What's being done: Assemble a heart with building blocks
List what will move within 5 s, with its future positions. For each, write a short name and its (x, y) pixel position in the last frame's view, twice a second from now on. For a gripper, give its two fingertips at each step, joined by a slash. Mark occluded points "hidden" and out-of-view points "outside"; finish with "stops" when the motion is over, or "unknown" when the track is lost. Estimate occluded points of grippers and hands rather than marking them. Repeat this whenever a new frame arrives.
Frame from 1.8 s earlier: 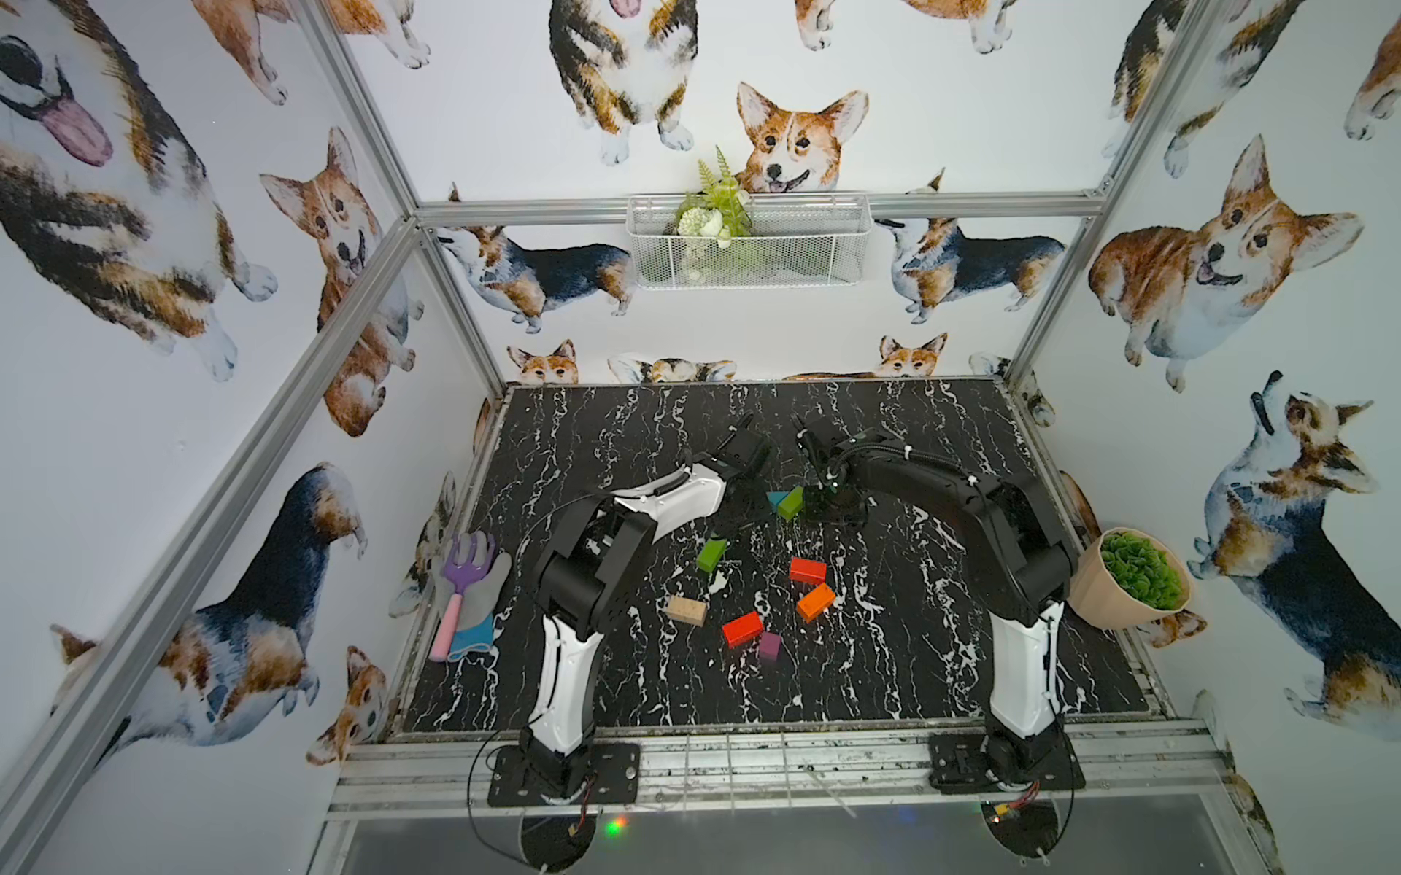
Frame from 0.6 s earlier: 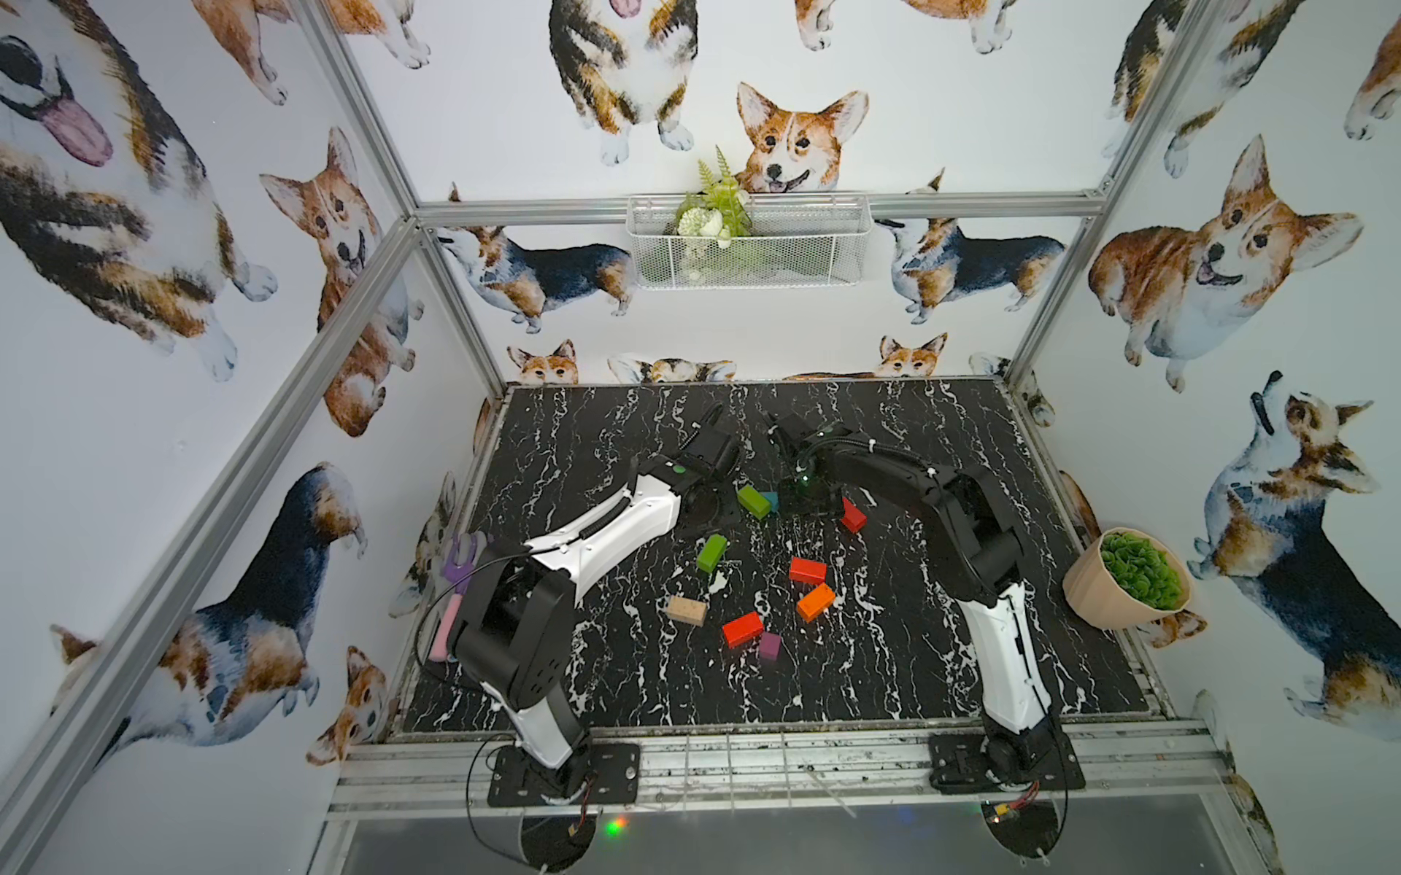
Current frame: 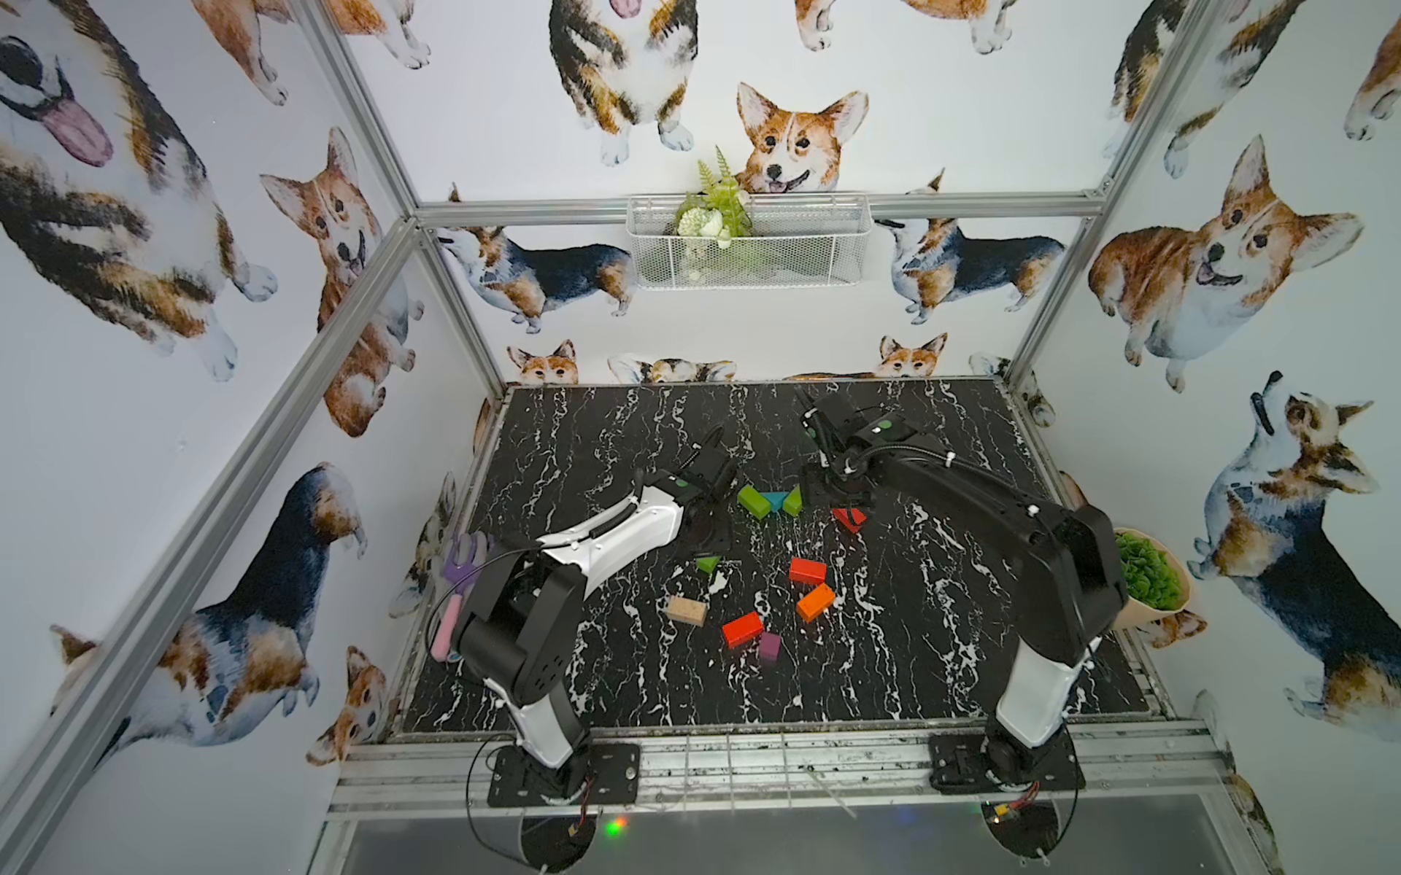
green rectangular block: (711, 556) hidden hidden hidden (731, 529) (731, 527) (732, 529) (733, 531) (733, 529) (733, 525) hidden
left gripper: (700, 549)/(725, 553) (713, 536)/(736, 542) (721, 525)/(743, 532) (715, 529)/(736, 536) (707, 537)/(727, 544) (709, 541)/(729, 548) (707, 532)/(727, 539) (707, 534)/(728, 540) (710, 540)/(731, 546) (712, 532)/(732, 539) (721, 528)/(740, 534)
right gripper: (810, 497)/(817, 507) (846, 513)/(853, 526) (857, 518)/(864, 531) (863, 520)/(869, 533) (867, 521)/(874, 534) stops

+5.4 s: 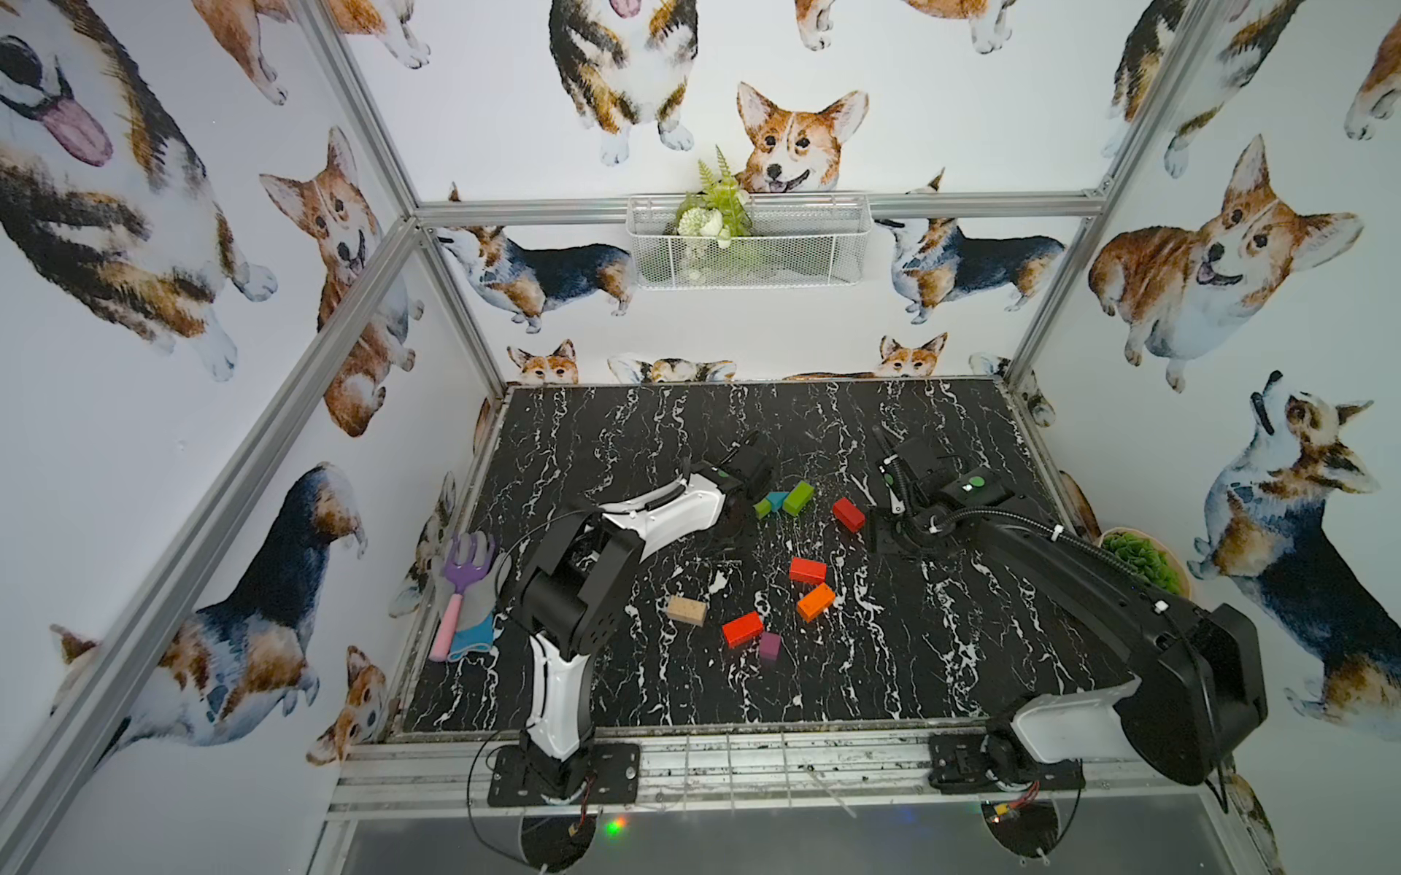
left gripper: (733, 525)/(751, 532) (709, 516)/(729, 523) (685, 515)/(703, 521) (688, 517)/(705, 522) (696, 515)/(714, 521) (703, 516)/(721, 523) (705, 516)/(723, 523) (704, 514)/(722, 520) (679, 511)/(696, 518) (638, 520)/(656, 526) (625, 533)/(642, 540)
right gripper: (873, 529)/(880, 542) (873, 527)/(880, 540) (873, 527)/(880, 540) (873, 528)/(880, 541) (873, 530)/(880, 543) (873, 532)/(880, 545) (873, 532)/(880, 545) (871, 531)/(877, 544) (858, 519)/(869, 532) (843, 505)/(862, 516) (830, 509)/(852, 518)

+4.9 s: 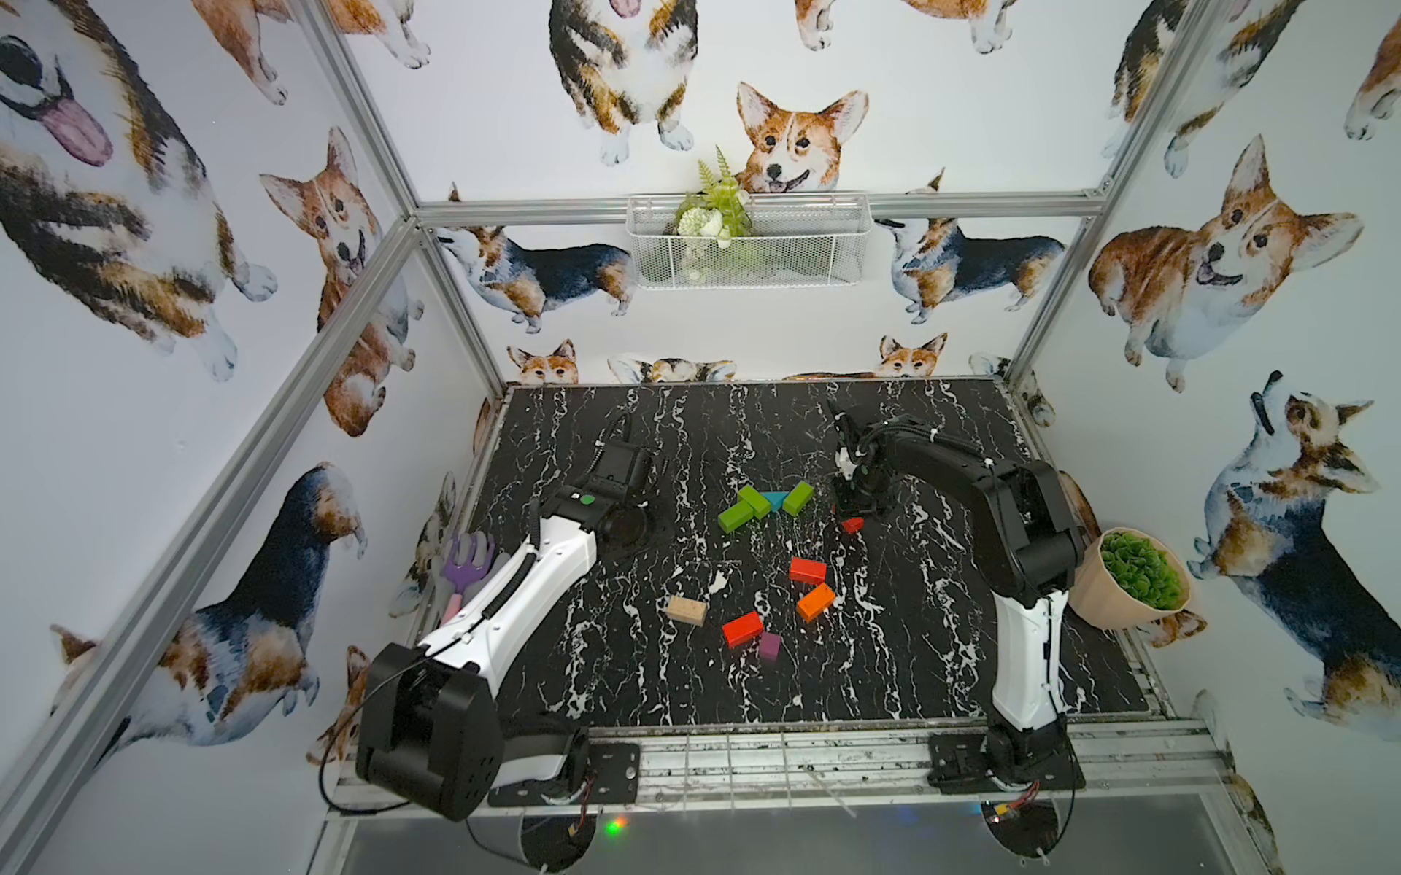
red rectangular block: (849, 516) (827, 518) hidden hidden (823, 507) stops
left gripper: (624, 532)/(641, 538) (627, 538)/(644, 544) (628, 540)/(646, 547) (628, 540)/(646, 547) (628, 540)/(646, 547) (631, 540)/(649, 547) (636, 540)/(654, 547) (637, 540)/(655, 547) (637, 542)/(655, 549) (664, 594)/(681, 601) (682, 602)/(700, 608)

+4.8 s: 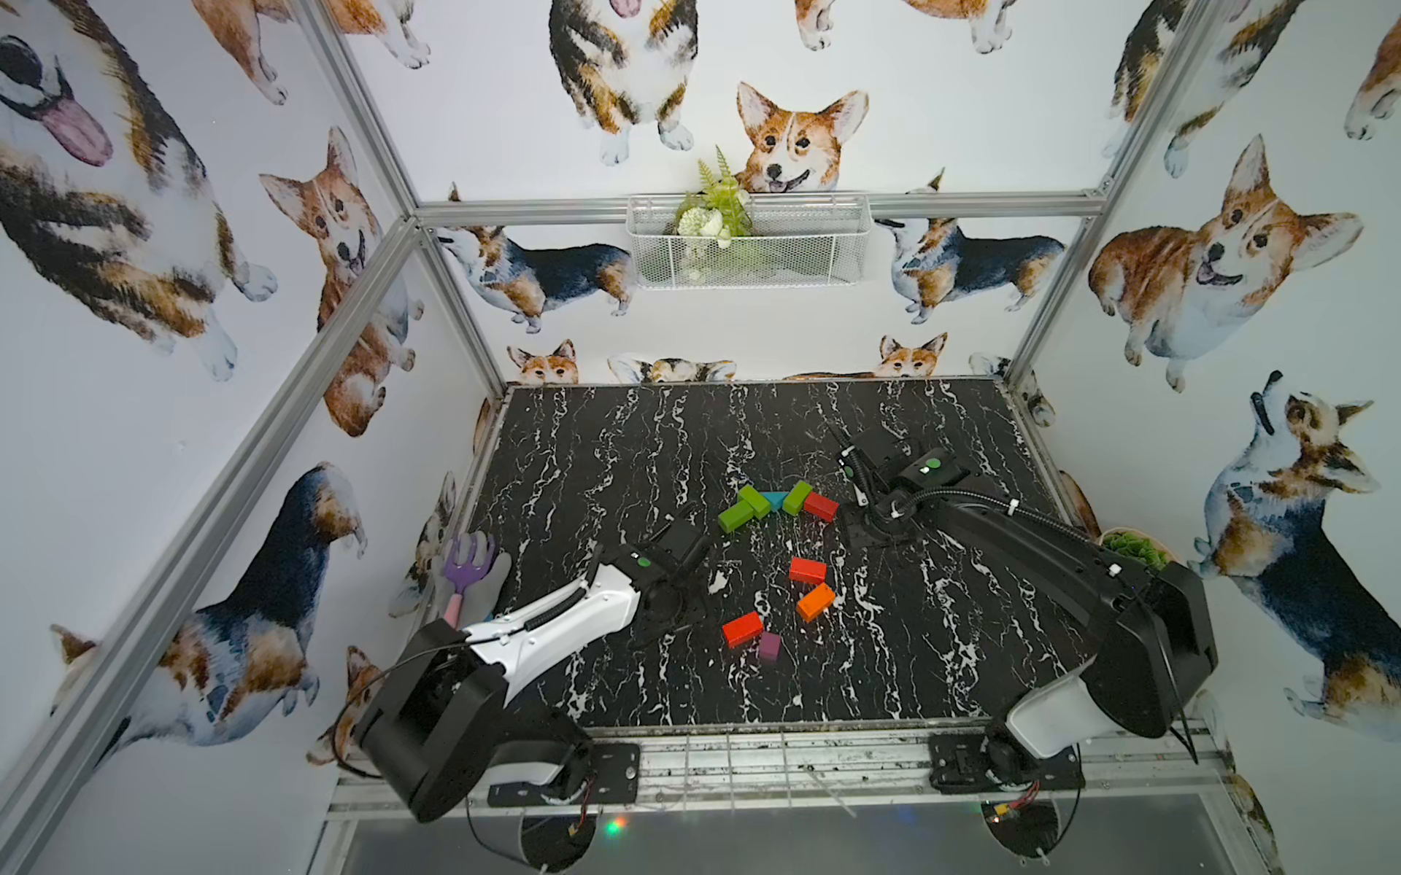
natural wood block: hidden (692, 608) (694, 608) (710, 597) (722, 588) hidden hidden hidden hidden hidden hidden
left gripper: (681, 606)/(698, 612) (683, 597)/(703, 602) (694, 599)/(711, 604) (682, 581)/(699, 587) (666, 569)/(683, 575) (634, 581)/(651, 587) (602, 593)/(619, 599) stops
right gripper: (845, 525)/(856, 538) (852, 534)/(862, 547) (856, 536)/(867, 549) (807, 548)/(818, 561) (765, 558)/(776, 571) (749, 560)/(762, 572) (732, 562)/(747, 573) (730, 557)/(746, 567) (732, 550)/(748, 560) (733, 544)/(750, 553) (733, 540)/(751, 549)

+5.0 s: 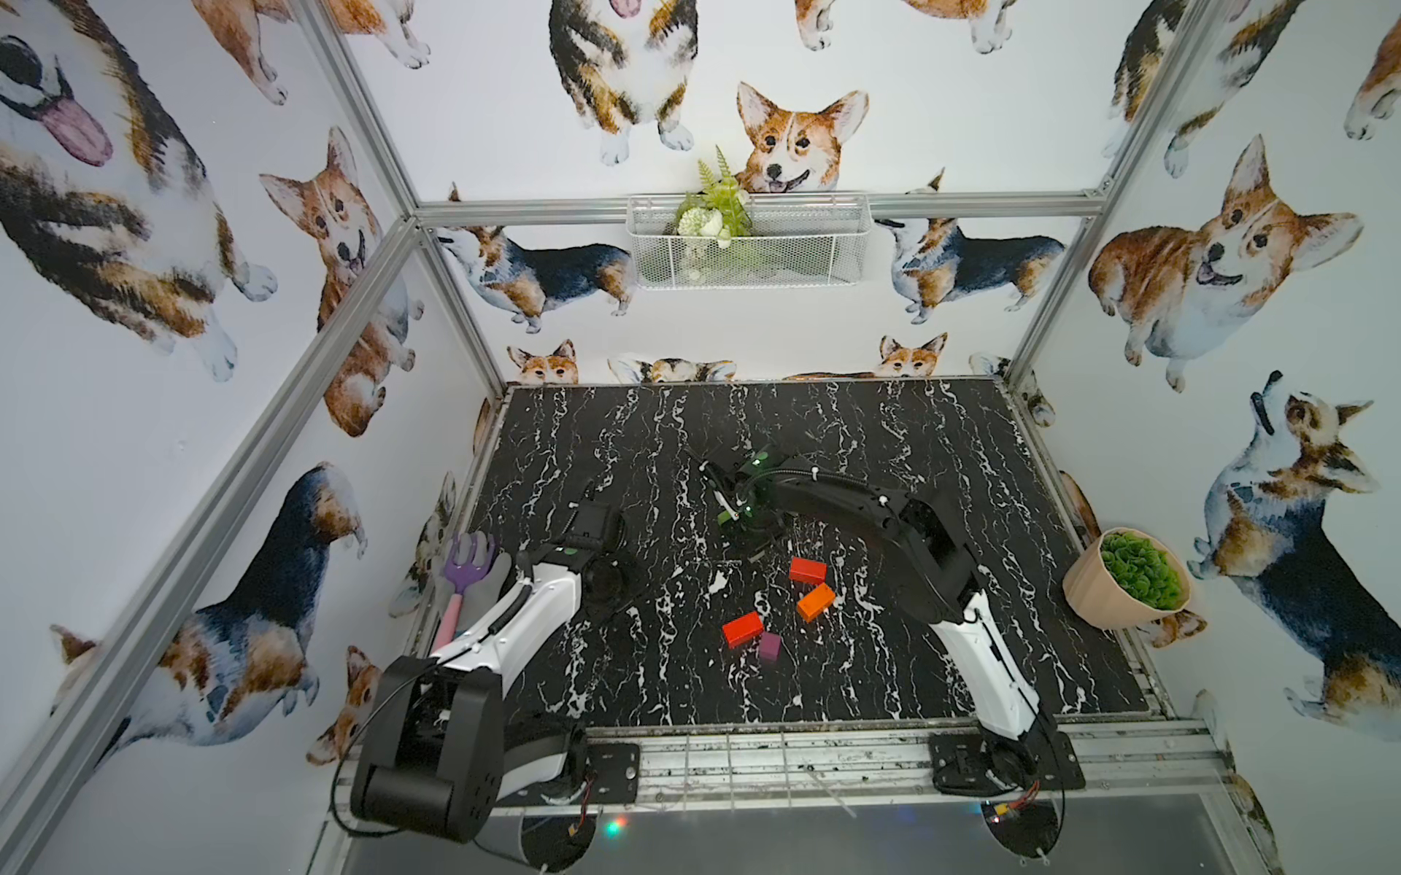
left gripper: (602, 591)/(620, 597) (602, 591)/(620, 597) (602, 593)/(620, 599) (619, 586)/(637, 592) (639, 577)/(657, 584) (650, 575)/(668, 582) (650, 575)/(668, 582) (658, 574)/(676, 581) (667, 571)/(684, 578) (692, 562)/(709, 569) (755, 549)/(773, 556)
right gripper: (733, 540)/(751, 549) (733, 538)/(751, 547) (738, 529)/(755, 540) (746, 535)/(761, 548) (753, 540)/(766, 553) (751, 538)/(764, 549) (751, 536)/(764, 547) (765, 546)/(778, 558) (777, 552)/(790, 565) (786, 551)/(799, 564) (850, 541)/(864, 555)

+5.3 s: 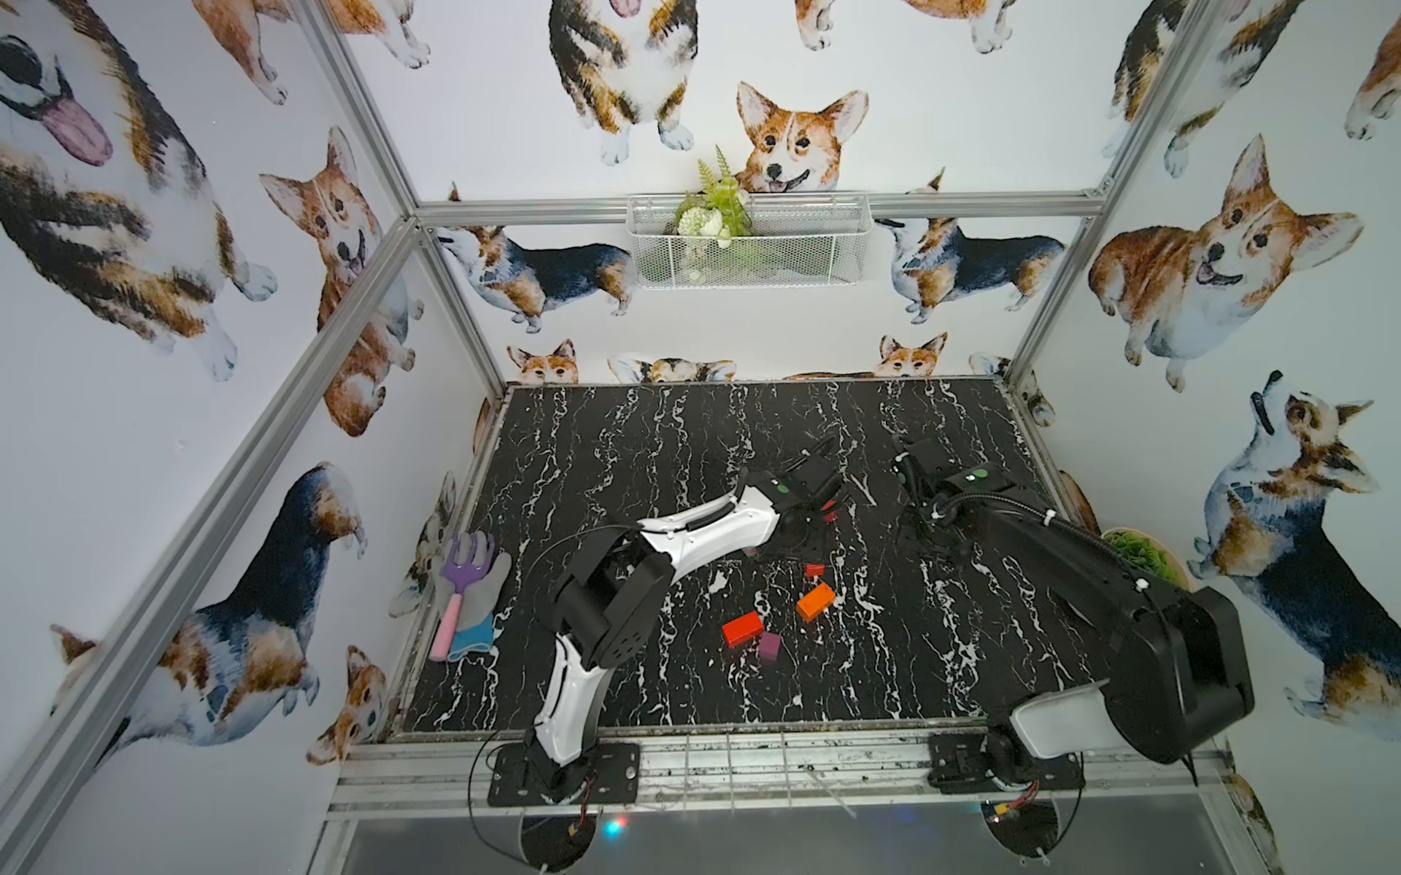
red rectangular block: (808, 569) (806, 567) hidden hidden hidden hidden hidden hidden hidden hidden (819, 529)
left gripper: (799, 542)/(817, 549) (810, 549)/(827, 556) (811, 545)/(828, 552) (811, 542)/(829, 548) (812, 538)/(830, 545) (812, 538)/(830, 545) (814, 527)/(832, 534) (817, 527)/(834, 534) (819, 527)/(836, 534) (787, 532)/(806, 538) (755, 536)/(775, 542)
right gripper: (913, 534)/(926, 547) (924, 560)/(937, 573) (927, 561)/(940, 574) (930, 561)/(943, 575) (933, 562)/(946, 575) (933, 564)/(946, 577) (933, 564)/(946, 577) (933, 564)/(946, 577) (933, 564)/(946, 577) (917, 562)/(930, 575) (902, 560)/(915, 573)

